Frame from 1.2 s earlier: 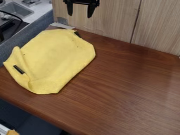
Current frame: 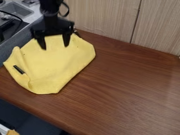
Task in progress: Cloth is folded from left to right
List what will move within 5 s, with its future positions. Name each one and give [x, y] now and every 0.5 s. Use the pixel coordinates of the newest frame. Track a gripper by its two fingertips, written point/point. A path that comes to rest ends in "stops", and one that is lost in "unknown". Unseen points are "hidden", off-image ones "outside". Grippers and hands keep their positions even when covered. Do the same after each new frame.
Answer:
yellow cloth: [49, 60] [49, 60] [49, 60] [49, 60] [51, 59] [57, 56] [58, 53] [57, 50] [57, 48] stops
black robot gripper: [45, 50]/[66, 47] [30, 70]/[51, 64] [18, 88]/[40, 82] [20, 93]/[34, 90] [32, 86]/[37, 85] [46, 72]/[50, 71] [54, 56]/[58, 54] [60, 39]/[64, 37] [67, 35]/[71, 34] [71, 38]/[74, 37] [70, 39]/[77, 37]

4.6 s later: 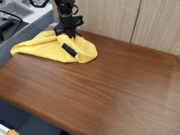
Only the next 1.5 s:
black robot gripper: [71, 39]/[75, 38] [69, 39]/[78, 37] [67, 39]/[80, 35] [66, 31]/[82, 25]

